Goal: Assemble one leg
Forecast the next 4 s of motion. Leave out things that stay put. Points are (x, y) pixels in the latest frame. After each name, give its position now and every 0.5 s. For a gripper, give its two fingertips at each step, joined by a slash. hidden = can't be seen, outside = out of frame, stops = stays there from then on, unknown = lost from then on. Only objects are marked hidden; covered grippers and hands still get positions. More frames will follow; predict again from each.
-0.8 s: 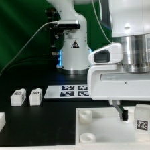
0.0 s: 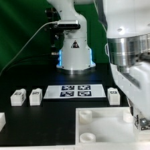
white table leg with marker tags: (143, 123) (145, 123) (145, 124) (145, 124) (144, 124) (143, 124) (144, 123) (140, 123) (139, 124)
white square tabletop with corner sockets: (112, 127) (112, 127) (112, 127) (112, 127) (112, 127) (112, 127) (112, 126) (110, 126) (109, 126)
gripper: (136, 116)/(143, 123) (140, 116)/(140, 124) (139, 115)/outside (128, 118)/outside (128, 121)/outside (135, 120)/(149, 123) (140, 118)/(145, 125) (143, 117)/(142, 124) (144, 113)/(142, 130)

